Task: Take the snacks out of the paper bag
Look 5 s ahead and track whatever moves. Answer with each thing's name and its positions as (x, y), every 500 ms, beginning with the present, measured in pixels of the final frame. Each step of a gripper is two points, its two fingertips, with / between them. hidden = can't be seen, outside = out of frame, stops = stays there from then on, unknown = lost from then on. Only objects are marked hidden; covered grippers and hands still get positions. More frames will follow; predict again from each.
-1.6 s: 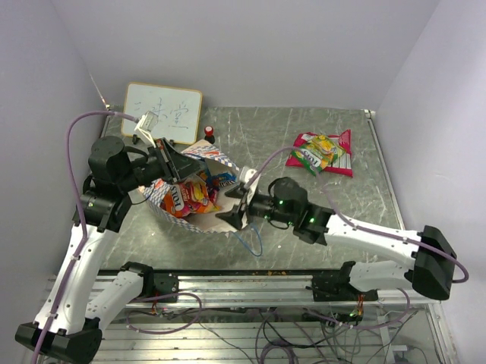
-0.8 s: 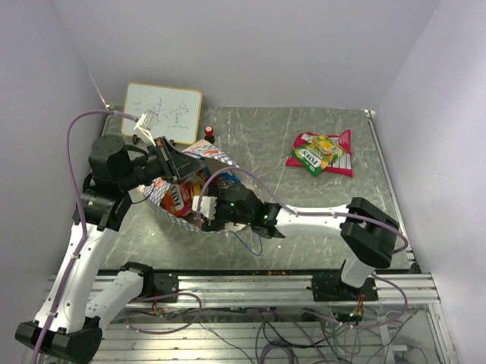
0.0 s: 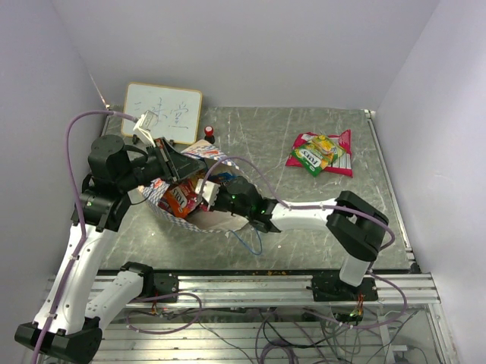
checkered paper bag: (194, 188) (195, 186) (196, 183) (194, 180) (193, 175) (194, 176) (197, 182) (199, 186) (198, 183) (200, 187) (199, 189)
orange Fox's candy packet: (187, 195) (194, 200) (205, 200) (229, 169) (297, 126) (340, 140) (337, 145) stops
robot's left gripper: (204, 164)/(204, 164) (203, 162)/(203, 162) (200, 159)/(200, 159) (200, 156)/(200, 156) (197, 155)/(197, 155) (200, 153)/(200, 153) (202, 154)/(202, 154) (207, 160)/(207, 160) (211, 166)/(211, 166) (216, 154)/(216, 154) (217, 155)/(217, 155)
robot's right gripper: (205, 195)/(207, 191) (210, 200)/(210, 199) (225, 197)/(226, 196) (251, 170)/(252, 169) (311, 137)/(312, 137) (347, 142)/(348, 142) (338, 151)/(339, 151) (327, 157)/(330, 157) (319, 156)/(340, 156) (282, 167)/(300, 162) (229, 200)/(238, 183)

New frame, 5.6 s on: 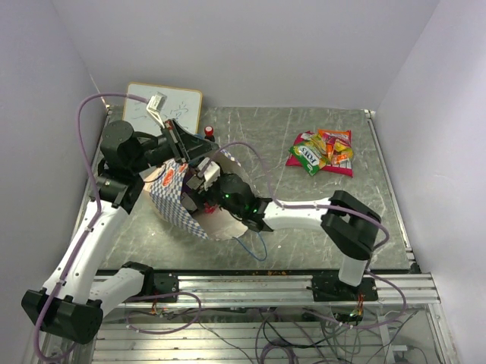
checkered paper bag: (197, 192) (196, 190) (197, 188) (196, 186) (196, 183) (194, 177) stops
purple candy packet: (193, 190) (192, 190) (188, 191) (196, 189) (210, 187) (242, 165) (297, 123) (337, 118) (334, 133) (330, 138) (329, 139)
small blue M&M's packet: hidden (226, 180) (226, 179) hidden hidden (219, 174) stops
small red snack packet: (210, 206) (208, 206) (207, 205) (212, 207) (199, 204) (196, 201) stops
robot's left gripper: (218, 146)/(218, 146) (217, 148)/(217, 148) (212, 153)/(212, 153) (204, 156)/(204, 156) (201, 154)/(201, 154) stops
robot's right gripper: (189, 193)/(204, 177) (184, 193)/(200, 175) (186, 188)/(190, 182) (192, 183)/(194, 181) (210, 181)/(211, 179) (249, 164)/(251, 162) (302, 115)/(304, 114) (345, 114)/(347, 115) (341, 135)/(342, 136) (335, 134)/(338, 136) (330, 135)/(343, 140)

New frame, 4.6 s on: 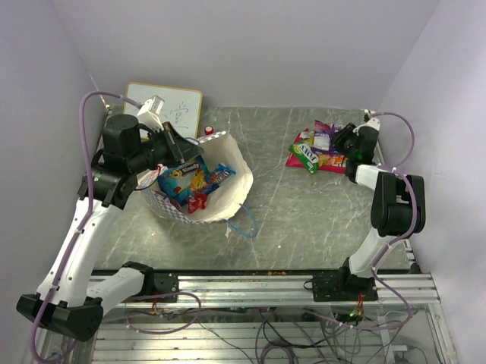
checkered paper bag: (195, 180) (195, 178) (196, 179) (199, 181) (200, 180) (199, 181) (196, 183) (195, 193) (198, 206) stops
large blue snack bag: (185, 179) (185, 180) (185, 179) (187, 179) (188, 180) (187, 181) (187, 182) (189, 187) (191, 194) stops
small red snack packet: (197, 201) (197, 201) (197, 201) (197, 201) (197, 201) (197, 202) (197, 204) (196, 212) (196, 221) stops
robot's left gripper: (202, 149)/(202, 149) (205, 153)/(205, 153) (204, 153)/(204, 153) (192, 161)/(192, 161) (192, 166)/(192, 166) (195, 168)/(195, 168) (197, 158)/(197, 158) (193, 161)/(193, 161) (187, 164)/(187, 164) (193, 168)/(193, 168) (198, 161)/(198, 161)
robot's right gripper: (332, 135)/(337, 138) (332, 130)/(349, 136) (310, 150)/(335, 150) (306, 170)/(332, 165) (257, 170)/(278, 150) (218, 196)/(233, 168) (209, 209)/(218, 184) (203, 213)/(207, 192) (199, 209)/(204, 188) (202, 213)/(203, 189) (194, 198)/(196, 175)

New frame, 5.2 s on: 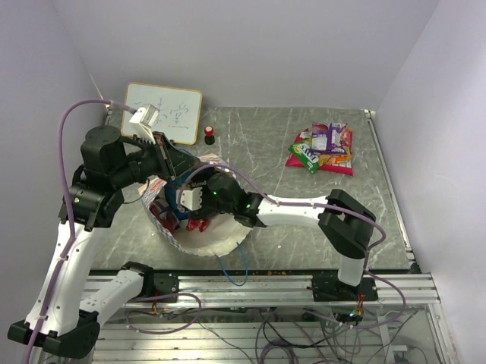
large blue snack bag: (190, 193) (192, 193) (194, 193) (194, 193) (194, 193) (196, 194) (198, 196) (201, 198) (203, 199) (205, 194) (206, 187)
small blue M&M's packet: hidden hidden hidden hidden hidden hidden hidden hidden (219, 219) (211, 217) (201, 214)
small red snack packet: (197, 222) (198, 222) (197, 220) (197, 219) (198, 219) (200, 220) (200, 222) (198, 223) (197, 224) (192, 216) (187, 207)
robot's left gripper: (199, 160)/(199, 160) (202, 155)/(202, 155) (204, 152)/(204, 152) (204, 152)/(204, 152) (199, 153)/(199, 153) (196, 153)/(196, 153) (191, 155)/(191, 155) (189, 156)/(189, 156) (188, 154)/(188, 154) (187, 152)/(187, 152) (188, 150)/(188, 150)
robot's right gripper: (197, 201)/(198, 176) (184, 201)/(188, 174) (169, 190)/(181, 165) (168, 186)/(178, 170) (174, 184)/(175, 182) (180, 186)/(180, 185) (186, 186)/(186, 185) (194, 184)/(194, 183) (198, 183)/(199, 182) (198, 175)/(199, 174) (203, 166)/(204, 165)

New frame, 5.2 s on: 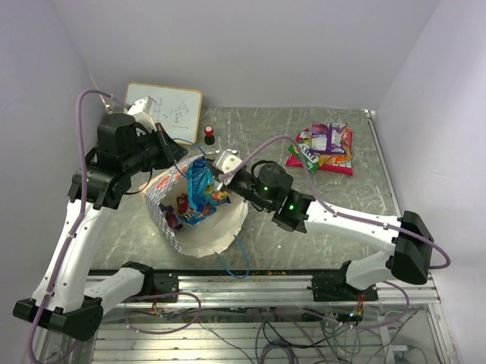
checkered paper bag: (195, 204) (192, 199) (194, 197) (193, 194) (193, 192) (195, 195) (197, 198) (201, 207) stops
large blue snack bag: (207, 185) (216, 171) (246, 141) (276, 177) (306, 213) (322, 213) (330, 204) (334, 200) stops
robot's left gripper: (186, 150)/(186, 150) (183, 149)/(183, 149) (182, 152)/(182, 152) (182, 153)/(182, 153) (185, 153)/(185, 153) (182, 155)/(182, 155) (184, 158)/(184, 158) (205, 167)/(205, 167) (209, 183)/(209, 183) (208, 173)/(208, 173) (208, 168)/(208, 168)
robot's right gripper: (205, 162)/(205, 161) (215, 146)/(216, 145) (247, 114)/(248, 113) (312, 119)/(313, 118) (321, 181)/(322, 181) (342, 190)/(343, 190) (344, 174)/(349, 175) (323, 149)/(345, 152) (267, 158)/(287, 151) (230, 226)/(238, 200) (202, 239)/(202, 216)

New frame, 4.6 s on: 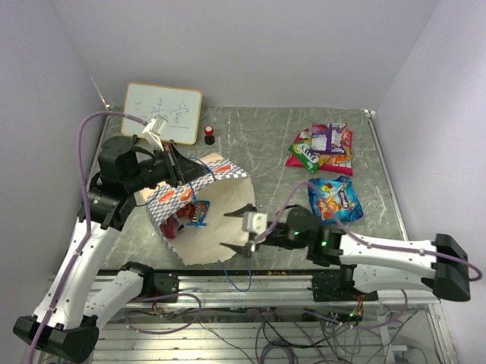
small blue M&M's packet: (197, 214) (197, 214) (197, 213) (198, 209) (204, 206) (227, 185) hidden hidden (359, 185) hidden hidden
robot's left gripper: (208, 169)/(208, 169) (207, 168)/(207, 168) (208, 167)/(208, 167) (207, 166)/(207, 166) (207, 161)/(207, 161) (205, 157)/(205, 157) (202, 153)/(202, 153) (200, 156)/(200, 156) (201, 157)/(201, 157) (204, 165)/(204, 165) (203, 174)/(203, 174)
robot's right gripper: (220, 241)/(223, 215) (197, 235)/(196, 216) (195, 232)/(194, 216) (197, 218)/(197, 216) (203, 218)/(203, 216) (232, 199)/(232, 198) (276, 149)/(276, 148) (332, 148)/(334, 148) (354, 181)/(355, 181) (316, 187)/(335, 190) (292, 180)/(313, 184)

